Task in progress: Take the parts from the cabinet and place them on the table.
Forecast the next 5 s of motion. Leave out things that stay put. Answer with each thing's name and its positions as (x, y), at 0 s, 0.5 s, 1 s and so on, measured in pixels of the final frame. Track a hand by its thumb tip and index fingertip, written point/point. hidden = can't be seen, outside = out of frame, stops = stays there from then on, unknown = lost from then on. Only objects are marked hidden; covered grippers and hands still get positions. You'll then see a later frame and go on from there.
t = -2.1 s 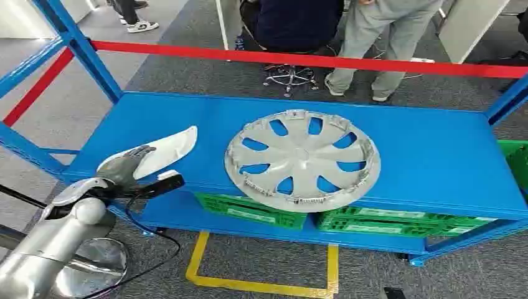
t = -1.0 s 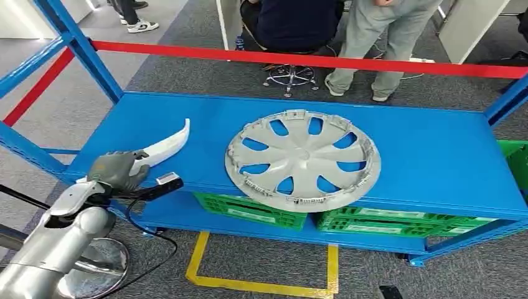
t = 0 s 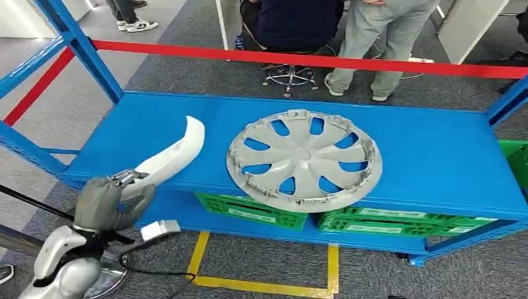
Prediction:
white curved plastic part: (160, 167) (161, 186) (153, 191) (148, 190) (142, 191) (141, 190) (139, 190) (140, 188) (143, 184) (151, 185) (160, 186)
left robot hand: (152, 187)/(147, 174) (151, 209)/(145, 197) (143, 216)/(133, 204) (137, 217)/(126, 204) (133, 219)/(121, 206) (130, 217)/(118, 206) (130, 218)/(115, 207) (130, 216)/(116, 204) (134, 212)/(117, 201) (141, 214)/(125, 202) (150, 215)/(135, 202)

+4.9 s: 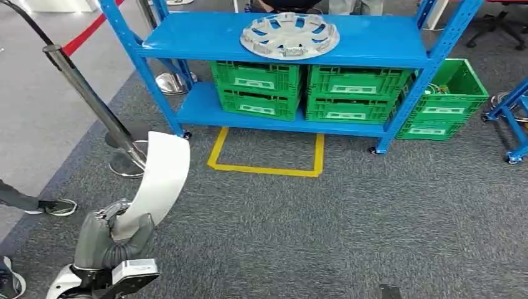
white curved plastic part: (157, 186) (174, 186) (181, 186) (180, 184) (186, 185) (192, 185) (194, 186) (197, 186) (200, 185) stops
left robot hand: (148, 215)/(132, 202) (162, 215)/(148, 201) (168, 214)/(154, 200) (168, 212)/(154, 198) (173, 213)/(161, 199) (179, 212)/(166, 198) (181, 214)/(169, 199) (184, 213)/(172, 198) (186, 212)/(176, 197) stops

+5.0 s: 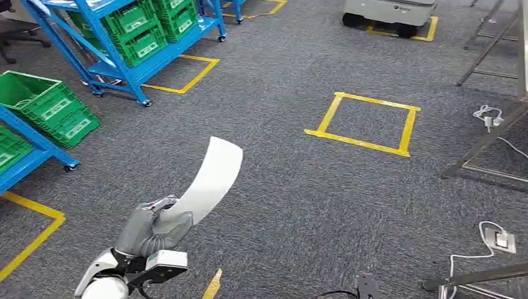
white curved plastic part: (203, 187) (203, 185) (202, 184) (203, 183) (206, 182) (215, 179) (219, 177) (220, 176) (225, 175) (226, 175) (235, 172)
left robot hand: (189, 213)/(178, 198) (189, 211)/(178, 197) (188, 212)/(177, 197) (189, 211)/(178, 196) (192, 209)/(180, 194) (201, 206)/(189, 191) (204, 206)/(192, 190) (205, 203)/(193, 187) (210, 201)/(198, 186) (211, 201)/(199, 185) (219, 198)/(208, 183)

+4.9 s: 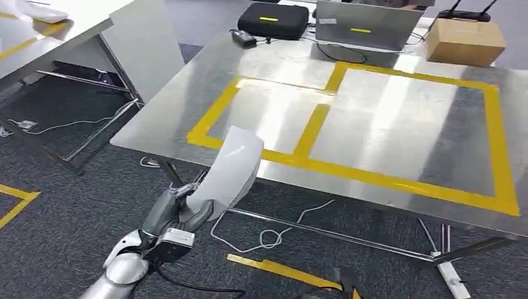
white curved plastic part: (227, 174) (266, 165) (305, 156) (308, 153) (291, 149) (270, 145) (259, 140) (252, 141) (246, 138) (241, 135) (213, 131)
left robot hand: (211, 201)/(199, 185) (249, 188)/(243, 173) (286, 175)/(287, 162) (298, 167)/(303, 155) (288, 160)/(293, 149) (272, 155)/(276, 143) (260, 148)/(263, 136) (255, 149)/(257, 136) (248, 146)/(249, 134) (245, 144)/(246, 131) (219, 137)/(218, 125)
right robot hand: outside outside (295, 292)/(319, 263) (293, 293)/(316, 263) (291, 294)/(314, 262) (289, 294)/(312, 261) stops

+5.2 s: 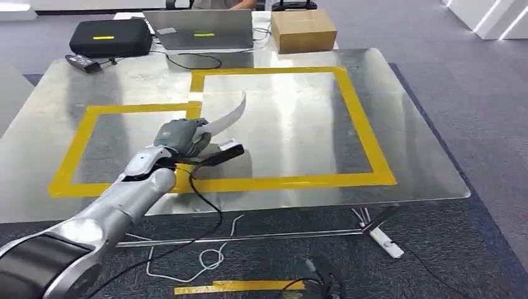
white curved plastic part: (202, 129) (183, 131) (174, 131) (164, 133) (131, 135) (101, 138) (87, 142) (85, 142) (87, 141) (87, 140) (89, 135)
left robot hand: (209, 134)/(207, 122) (190, 136)/(187, 126) (181, 137)/(177, 126) (171, 138)/(169, 127) (141, 140)/(137, 129) (111, 146)/(105, 130) (115, 158)/(110, 126) (131, 157)/(125, 122) (124, 147)/(116, 124) (98, 157)/(89, 142) (88, 186)/(74, 172)
right robot hand: (286, 295)/(309, 262) (288, 296)/(311, 262) (288, 296)/(311, 262) (288, 296)/(312, 262) (288, 295)/(312, 262) (287, 288)/(307, 259) (289, 278)/(303, 258) (299, 275)/(308, 260) (310, 277)/(316, 263) (317, 279)/(324, 264) (321, 277)/(329, 263)

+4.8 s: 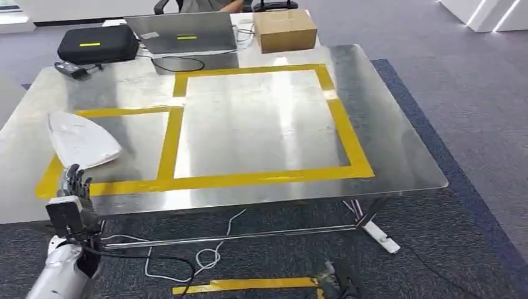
white curved plastic part: (83, 140) (96, 127) (107, 111) (115, 94) (123, 81) (131, 69) (139, 57) (167, 45) (223, 34) (295, 30) (351, 30)
left robot hand: (90, 178)/(77, 165) (86, 197)/(71, 183) (76, 216)/(55, 203) (79, 250)/(60, 238) (97, 272)/(82, 259) (117, 278)/(105, 266) (138, 284)/(127, 273) (147, 279)/(139, 263) (161, 281)/(154, 265) (146, 274)/(143, 255) (173, 269)/(171, 249)
right robot hand: (320, 278)/(328, 263) (322, 275)/(331, 262) (324, 275)/(333, 262) (327, 278)/(335, 263) (331, 278)/(338, 263) (334, 276)/(343, 262) (338, 275)/(347, 261) (339, 277)/(350, 263) (349, 285)/(359, 272) (334, 275)/(343, 261) (351, 290)/(361, 278)

